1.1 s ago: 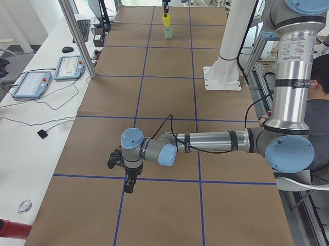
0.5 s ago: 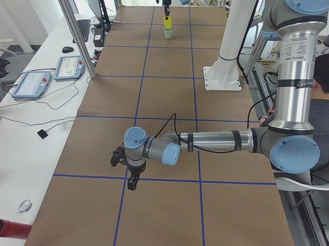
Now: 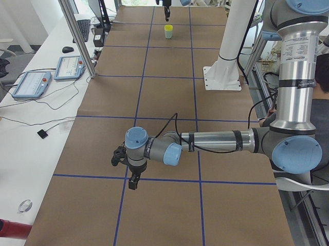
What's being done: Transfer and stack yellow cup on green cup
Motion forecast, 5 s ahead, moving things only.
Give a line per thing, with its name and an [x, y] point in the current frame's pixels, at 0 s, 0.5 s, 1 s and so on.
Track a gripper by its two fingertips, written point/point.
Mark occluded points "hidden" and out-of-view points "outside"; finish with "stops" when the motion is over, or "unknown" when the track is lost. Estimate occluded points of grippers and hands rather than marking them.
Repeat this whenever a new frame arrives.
robot's left gripper: [135, 187]/[142, 171] [135, 187]/[142, 171] [136, 183]/[141, 165] [140, 185]/[145, 166] [143, 186]/[148, 168] [145, 185]/[150, 166] [145, 185]/[151, 167] stops
robot's right gripper: [168, 23]/[167, 22] [167, 22]/[165, 19] [163, 15]/[162, 11] [166, 10]/[164, 6] [170, 9]/[170, 4] stops

